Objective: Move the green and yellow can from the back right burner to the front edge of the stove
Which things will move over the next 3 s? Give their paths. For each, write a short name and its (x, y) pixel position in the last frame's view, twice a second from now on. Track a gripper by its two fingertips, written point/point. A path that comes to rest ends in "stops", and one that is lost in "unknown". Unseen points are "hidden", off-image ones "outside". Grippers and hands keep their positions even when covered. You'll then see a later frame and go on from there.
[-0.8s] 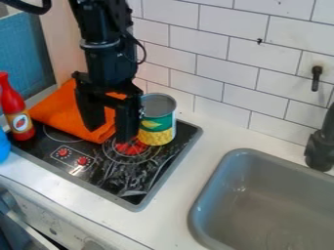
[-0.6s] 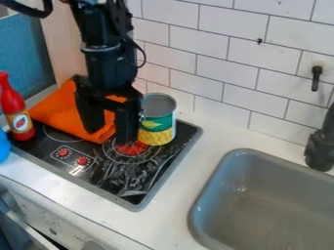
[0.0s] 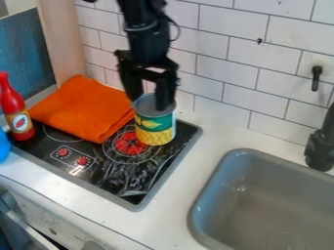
green and yellow can: (155, 120) (155, 120) (155, 120) (145, 127) (129, 139) (113, 150) (103, 158)
black robot gripper: (136, 100)/(163, 110) (160, 81)/(187, 90) (164, 89)/(191, 99) (155, 98)/(182, 108) (137, 108)/(165, 118) (120, 117)/(149, 128) (109, 123)/(139, 134)

